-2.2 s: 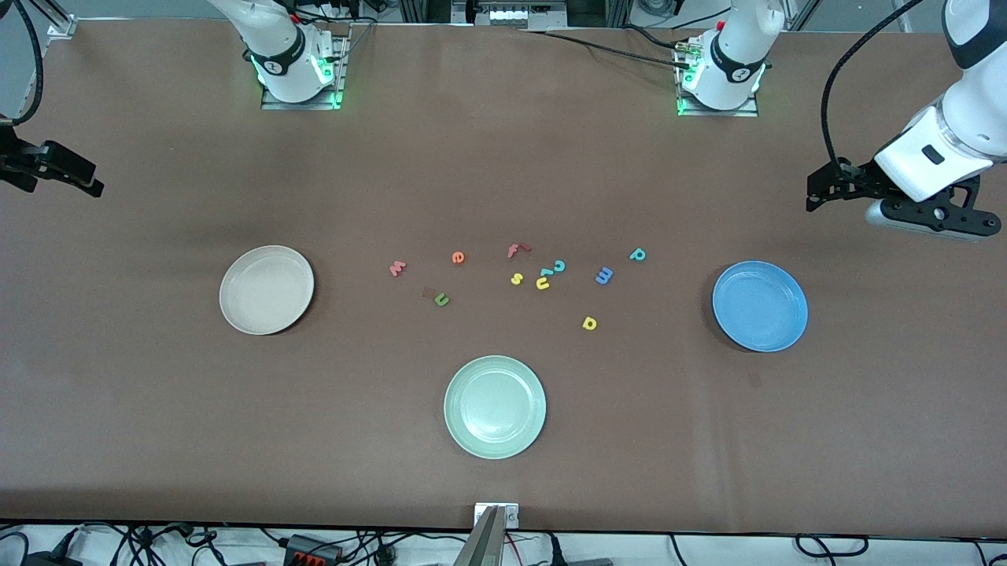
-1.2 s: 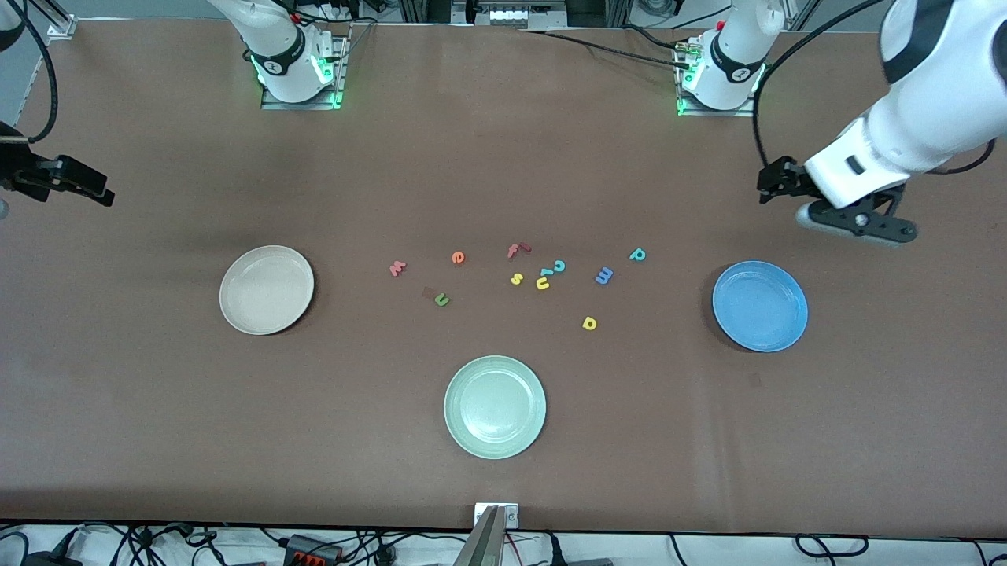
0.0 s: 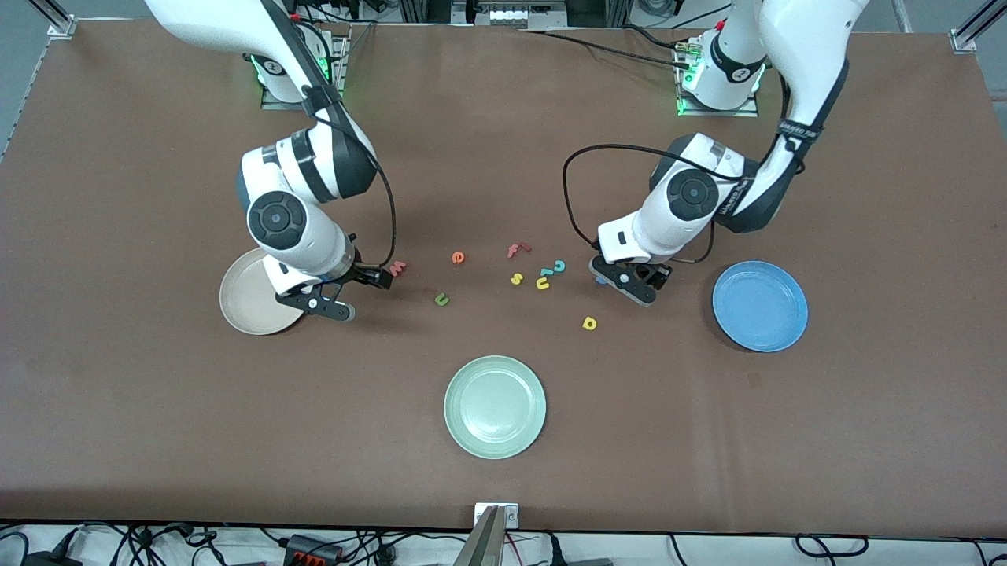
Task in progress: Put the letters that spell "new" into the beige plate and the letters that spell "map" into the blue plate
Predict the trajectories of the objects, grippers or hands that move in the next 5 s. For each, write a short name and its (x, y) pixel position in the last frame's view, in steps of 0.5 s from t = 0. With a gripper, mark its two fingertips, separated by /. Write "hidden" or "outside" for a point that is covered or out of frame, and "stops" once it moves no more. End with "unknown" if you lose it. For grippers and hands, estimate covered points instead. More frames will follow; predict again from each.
red letter w: (398, 267) hidden hidden hidden hidden hidden (263, 292) (264, 293) (264, 294) hidden (264, 294)
blue letter m: (604, 275) hidden hidden hidden hidden hidden hidden hidden hidden (728, 294) (728, 294)
robot's left gripper: (603, 259)/(639, 283) (584, 250)/(616, 274) (586, 260)/(616, 281) (591, 267)/(612, 282) (599, 275)/(608, 281) (644, 279)/(655, 286) (728, 300)/(738, 309) (738, 296)/(754, 313) (672, 267)/(706, 295) (626, 243)/(659, 265) (625, 245)/(653, 268)
robot's right gripper: (335, 271)/(378, 284) (366, 267)/(401, 287) (386, 266)/(416, 288) (388, 267)/(413, 285) (397, 272)/(407, 280) (369, 282)/(379, 288) (257, 288)/(269, 293) (251, 291)/(266, 296) (261, 307)/(302, 313) (345, 311)/(389, 306) (394, 316)/(432, 299)

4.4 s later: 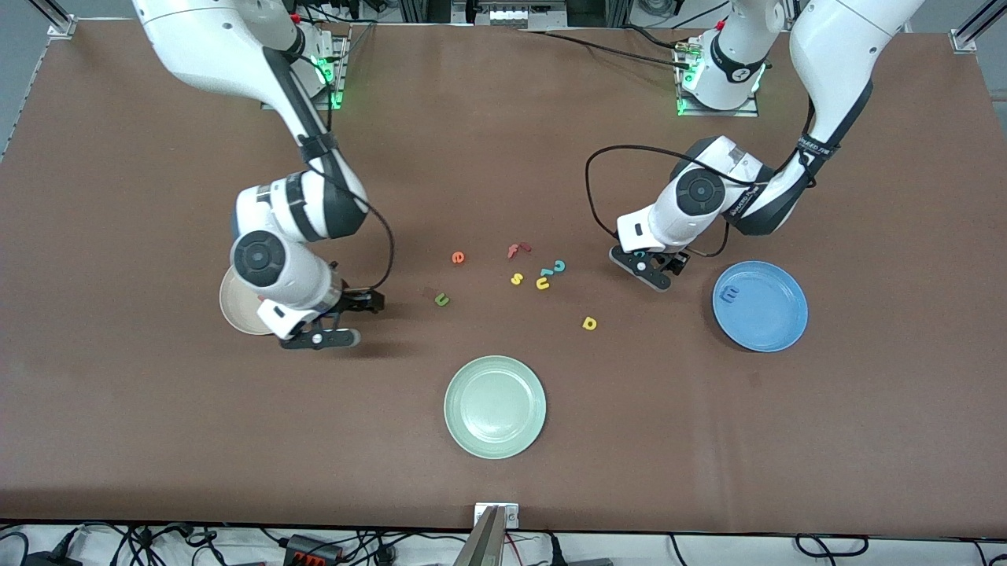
green letter n: (442, 299) (442, 299) hidden hidden hidden hidden hidden hidden hidden hidden (286, 274)
robot's left gripper: (626, 245)/(660, 267) (625, 244)/(655, 267) (629, 250)/(647, 265) (636, 255)/(645, 263) (688, 269)/(699, 276) (761, 280)/(772, 288) (746, 270)/(770, 289) (682, 276)/(719, 304) (584, 300)/(625, 316) (566, 321)/(604, 336) (576, 317)/(603, 328)
robot's right gripper: (331, 312)/(375, 309) (391, 316)/(431, 300) (413, 317)/(445, 296) (428, 309)/(451, 291) (436, 308)/(447, 299) (391, 328)/(401, 322) (284, 322)/(296, 319) (270, 282)/(282, 279) (266, 287)/(293, 282) (321, 285)/(364, 278) (402, 268)/(443, 264)

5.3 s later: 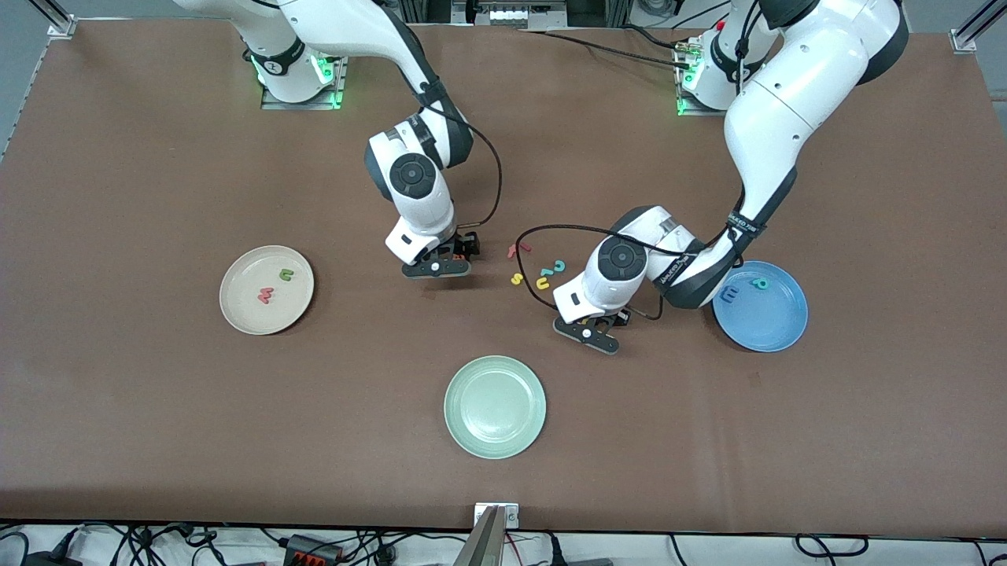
orange letter e: (458, 256) hidden hidden hidden hidden hidden hidden hidden hidden (261, 277) (261, 277)
robot's left gripper: (583, 315)/(597, 320) (574, 315)/(599, 326) (579, 320)/(590, 325) (607, 318)/(619, 323) (694, 310)/(706, 316) (733, 301)/(746, 306) (728, 298)/(759, 315) (741, 282)/(786, 306) (776, 270)/(829, 292) (790, 269)/(846, 281) (812, 241)/(872, 246)
robot's right gripper: (428, 261)/(465, 259) (444, 262)/(477, 261) (451, 265)/(471, 264) (449, 262)/(470, 261) (452, 261)/(467, 260) (437, 266)/(449, 266) (297, 287)/(310, 289) (248, 275)/(261, 275) (244, 272)/(259, 272) (232, 280)/(275, 280) (195, 294)/(243, 295)

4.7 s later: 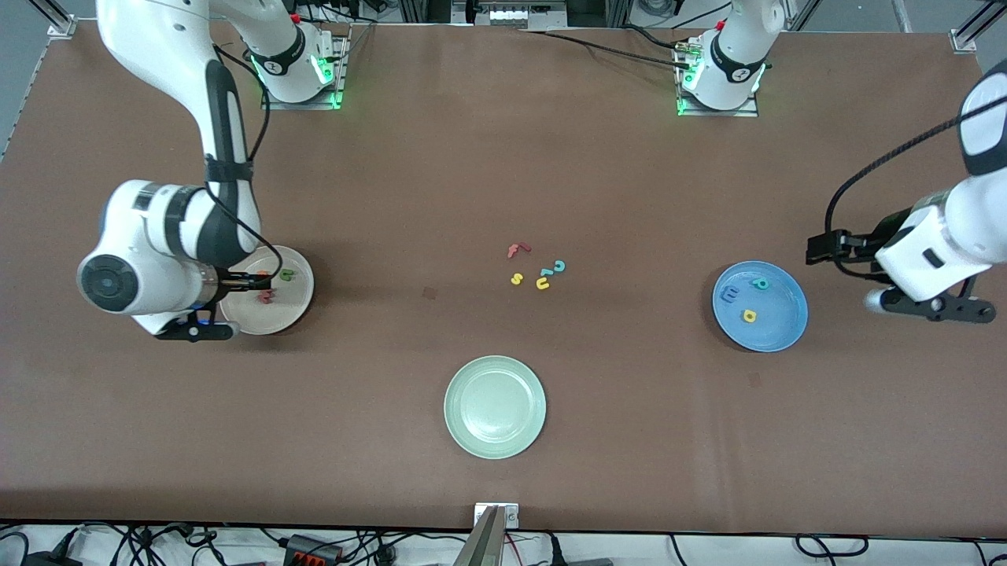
robot's left gripper: (809, 258)/(868, 266) (811, 230)/(872, 235) (819, 226)/(880, 229) (807, 216)/(868, 222) (801, 211)/(863, 217) stops
robot's right gripper: (216, 281)/(262, 282) (196, 299)/(244, 301) (150, 297)/(205, 301) (37, 258)/(97, 266) (5, 227)/(69, 234) (32, 201)/(92, 205) (33, 195)/(94, 199) stops

